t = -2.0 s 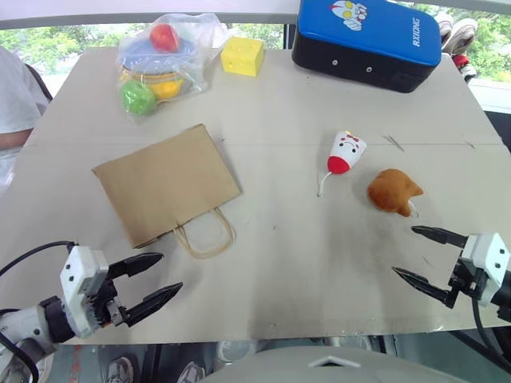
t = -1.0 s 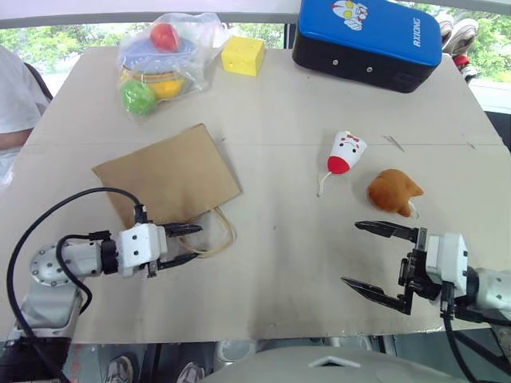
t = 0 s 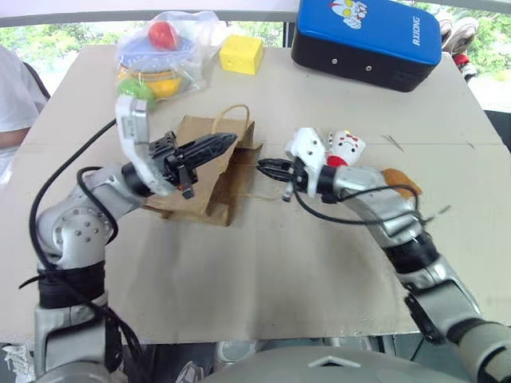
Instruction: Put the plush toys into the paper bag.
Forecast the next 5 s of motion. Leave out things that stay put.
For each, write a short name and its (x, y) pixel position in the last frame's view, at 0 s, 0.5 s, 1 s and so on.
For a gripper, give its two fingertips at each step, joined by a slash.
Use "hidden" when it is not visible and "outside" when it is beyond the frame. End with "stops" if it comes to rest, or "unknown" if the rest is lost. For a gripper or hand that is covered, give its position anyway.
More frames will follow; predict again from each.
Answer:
brown paper bag: (204, 170) (204, 170) (200, 159) (233, 132) (265, 140) (258, 140) (237, 137) (235, 138) (237, 139) (242, 141) (244, 140)
white and red plush toy: (346, 152) (346, 152) (346, 152) (346, 152) (346, 152) (346, 152) (346, 152) (346, 152) (330, 144) (309, 131) (287, 131)
left gripper: (236, 135)/(237, 137) (251, 117)/(252, 120) (218, 83)/(220, 86) (224, 93)/(227, 97) (236, 98)/(239, 101) (234, 74)/(236, 78) (218, 56)/(220, 60) (211, 71)/(213, 74) (215, 73)/(218, 77) (220, 75)/(223, 78) (216, 69)/(220, 73)
right gripper: (259, 162)/(256, 167) (224, 202)/(224, 207) (213, 197)/(212, 201) (267, 157)/(264, 161) (316, 91)/(293, 109) (278, 83)/(256, 113) (246, 88)/(228, 121) (312, 120)/(290, 142) (324, 134)/(305, 150) (302, 121)/(290, 133) (280, 122)/(274, 131)

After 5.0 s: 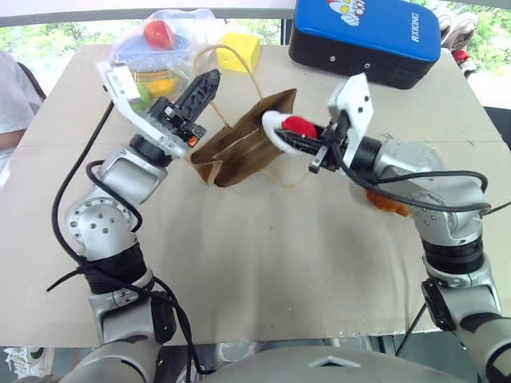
brown paper bag: (244, 140) (228, 155) (213, 169) (208, 180) (208, 180) (202, 184) (203, 196) (212, 210) (236, 199) (236, 191) (242, 193)
white and red plush toy: (287, 131) (267, 152) (248, 173) (244, 192) (249, 192) (238, 189) (232, 186) hidden hidden hidden hidden
brown plush toy: (393, 191) (393, 191) (393, 191) (393, 191) (393, 191) (393, 191) (393, 191) (393, 191) (393, 191) (393, 191) (352, 168)
left gripper: (216, 69)/(220, 73) (218, 82)/(222, 86) (220, 95)/(224, 98) (220, 109)/(224, 112) (220, 117)/(224, 120) (223, 121)/(226, 124) (239, 120)/(242, 123) (257, 128)/(259, 132) (261, 119)/(263, 122) (272, 108)/(275, 111) (276, 108)/(278, 111)
right gripper: (280, 122)/(274, 131) (263, 136)/(255, 155) (246, 150)/(236, 180) (247, 165)/(236, 201) (267, 182)/(258, 209) (253, 189)/(253, 199) (240, 187)/(242, 197) (228, 197)/(230, 207) (321, 117)/(301, 148) (407, 168)/(377, 191) (361, 153)/(343, 169)

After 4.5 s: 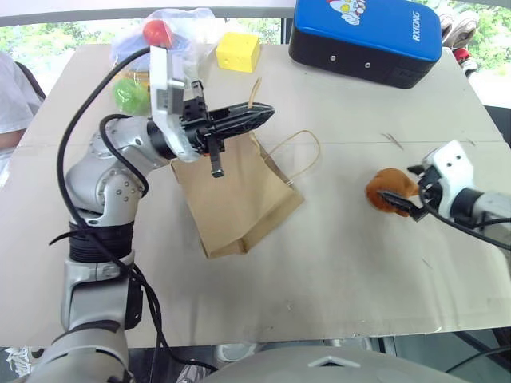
brown paper bag: (236, 191) (242, 193) (248, 195) (234, 203) (225, 207) (222, 208) (220, 209) (214, 210) (224, 203) (225, 188) (242, 161)
brown plush toy: (393, 191) (352, 168) (311, 144) hidden hidden (278, 172) (275, 157) (276, 161) (275, 174) (263, 172) hidden
left gripper: (272, 108)/(275, 111) (276, 108)/(278, 111) (279, 109)/(282, 112) (278, 120)/(280, 123) (275, 130)/(277, 133) (271, 136)/(272, 139) (268, 136)/(270, 140) (263, 134)/(266, 137) (260, 121)/(263, 124) (289, 106)/(291, 110) (292, 105)/(294, 109)
right gripper: (407, 168)/(377, 191) (361, 153)/(343, 169) (315, 137)/(310, 147) (270, 171)/(269, 192) (258, 178)/(257, 219) (294, 156)/(283, 193) (307, 143)/(287, 170) (272, 155)/(269, 163) (273, 166)/(272, 175) (244, 164)/(245, 173) (229, 179)/(230, 188)

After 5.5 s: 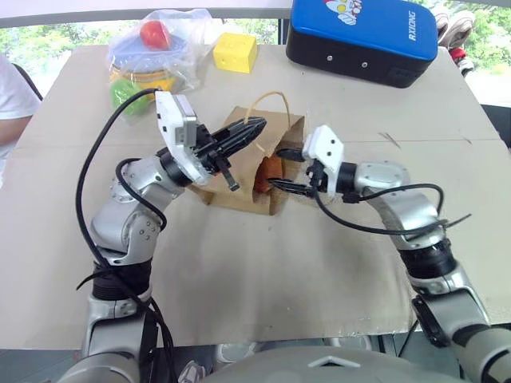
brown paper bag: (248, 162) (248, 163) (245, 158) (282, 159) (289, 173) (295, 173) (295, 173) (297, 176) (292, 172) (294, 172) (293, 167)
brown plush toy: (265, 172) (265, 171) (259, 165) (271, 166) (274, 180) (279, 179) (279, 179) (283, 180) hidden hidden hidden
left gripper: (264, 118)/(266, 122) (261, 112)/(262, 116) (258, 94)/(259, 98) (258, 70)/(260, 73) (266, 87)/(277, 102) (232, 129)/(236, 150) (236, 141)/(235, 164) (248, 165)/(247, 199) (240, 167)/(245, 203) (246, 165)/(267, 186) (254, 163)/(260, 168)
right gripper: (276, 152)/(267, 180) (320, 180)/(305, 194) (326, 164)/(319, 168) (336, 100)/(333, 105) (365, 131)/(340, 148) (390, 131)/(371, 174) (330, 215)/(328, 222) (295, 199)/(292, 203) (287, 185)/(284, 191) (291, 180)/(288, 186) (330, 188)/(322, 207)

